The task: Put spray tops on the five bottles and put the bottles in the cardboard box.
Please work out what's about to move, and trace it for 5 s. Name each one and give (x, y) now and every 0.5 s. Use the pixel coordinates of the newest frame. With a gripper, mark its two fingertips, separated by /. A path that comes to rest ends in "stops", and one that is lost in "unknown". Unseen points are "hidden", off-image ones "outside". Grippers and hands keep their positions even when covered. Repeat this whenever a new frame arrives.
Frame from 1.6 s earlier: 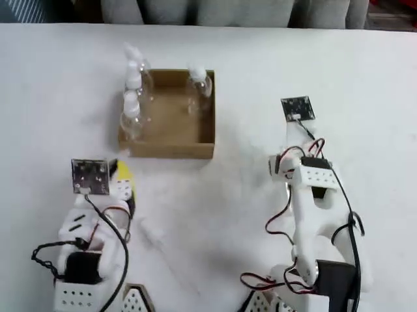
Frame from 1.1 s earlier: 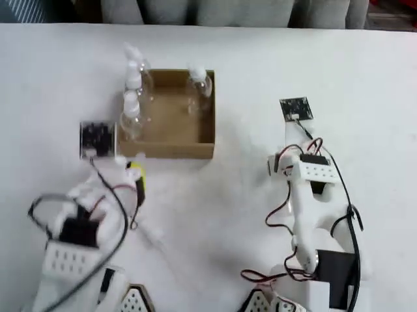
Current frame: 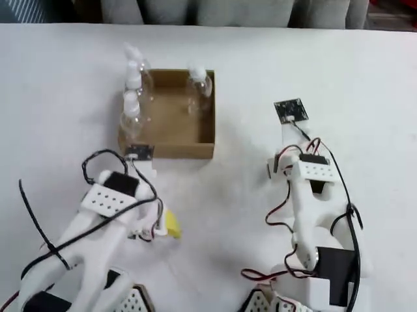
white spray top with tube: (156, 243) (159, 239) (161, 235) (169, 229) (184, 221) (180, 217) (172, 213) (163, 209) (163, 209) (159, 203) (154, 177)
clear plastic bottle: hidden hidden hidden hidden hidden hidden hidden hidden (280, 113) (278, 111) (261, 124)
left gripper: (143, 230)/(179, 237) (148, 222)/(178, 226) (152, 214)/(177, 216) (159, 206)/(183, 207) (172, 199)/(198, 200) (174, 200)/(198, 203) (169, 197)/(194, 202) (164, 192)/(183, 194) (164, 192)/(183, 194) (157, 186)/(176, 187) (146, 167)/(165, 168)
right gripper: (276, 162)/(302, 159) (276, 162)/(302, 159) (276, 162)/(302, 159) (276, 163)/(302, 159) (276, 163)/(302, 160) (276, 163)/(302, 160) (276, 163)/(302, 160) (274, 155)/(301, 152) (268, 119)/(295, 119) (262, 99)/(289, 101) (242, 110)/(272, 109)

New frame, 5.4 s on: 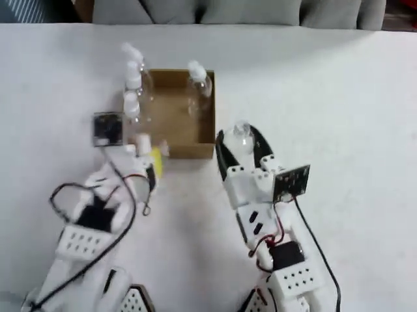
white spray top with tube: (151, 149) (130, 104) (113, 38) (185, 45) (217, 67) (227, 99) (223, 124) (223, 135) (222, 139) (228, 138) (245, 125)
clear plastic bottle: (241, 144) (222, 157) (222, 157) (218, 159) (218, 160) (218, 160) (218, 160) (218, 160) (218, 160) (227, 158) (244, 146)
left gripper: (137, 146)/(156, 147) (104, 99)/(139, 93) (80, 31)/(126, 19) (169, 30)/(206, 33) (207, 50)/(239, 58) (220, 86)/(247, 96) (218, 114)/(242, 124) (216, 126)/(240, 139) (207, 139)/(234, 159) (191, 153)/(205, 165) (192, 169)/(196, 173)
right gripper: (221, 130)/(251, 125) (200, 147)/(229, 136) (200, 147)/(229, 136) (197, 151)/(225, 139) (196, 151)/(224, 140) (196, 151)/(224, 140) (196, 151)/(224, 140) (196, 151)/(224, 140) (196, 151)/(224, 140) (205, 147)/(236, 137) (223, 131)/(257, 125)

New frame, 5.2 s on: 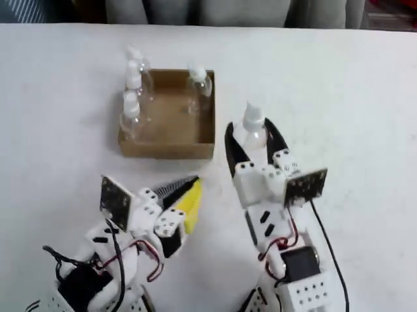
white spray top with tube: (253, 117) (218, 100) (223, 107) (227, 114) (225, 109) (213, 93) (208, 94) (206, 99) (204, 99) (204, 99) (197, 103)
clear plastic bottle: (252, 138) (218, 126) (219, 127) (220, 128) (216, 122) (208, 111) (204, 112) (203, 117) (202, 117) (202, 117) (198, 119)
left gripper: (197, 176)/(201, 179) (210, 181)/(214, 187) (196, 181)/(201, 186) (181, 181)/(187, 185) (151, 178)/(157, 180) (118, 173)/(124, 174) stops
right gripper: (231, 122)/(265, 118) (196, 116)/(229, 108) (197, 116)/(229, 108) (199, 116)/(229, 107) (198, 106)/(229, 101) (193, 93)/(225, 92) (189, 99)/(220, 96) (188, 103)/(218, 99) (186, 102)/(217, 99) (186, 102)/(217, 99) (181, 105)/(213, 100)

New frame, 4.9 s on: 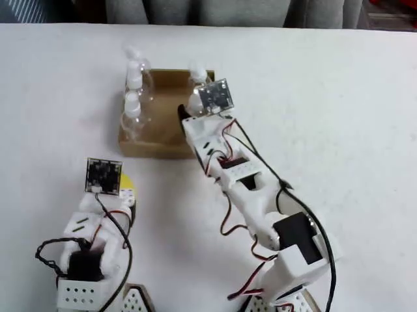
right gripper: (181, 105)/(212, 100) (182, 104)/(214, 100) (186, 112)/(230, 102) (186, 112)/(234, 102) (186, 108)/(238, 97) (190, 99)/(242, 90) (198, 89)/(248, 83) (206, 79)/(254, 77) (220, 110)/(259, 109) (237, 152)/(264, 151) (253, 194)/(268, 194)

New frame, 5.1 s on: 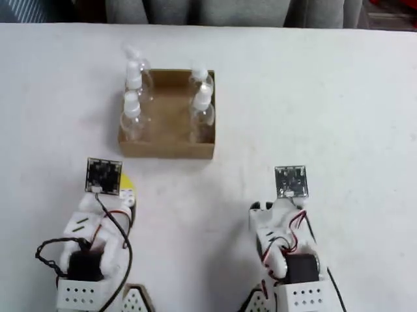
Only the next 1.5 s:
left gripper: (118, 173)/(123, 174) (124, 199)/(130, 201) (125, 200)/(131, 202) (126, 207)/(132, 209)
right gripper: (256, 202)/(269, 202) (257, 214)/(268, 214) stops

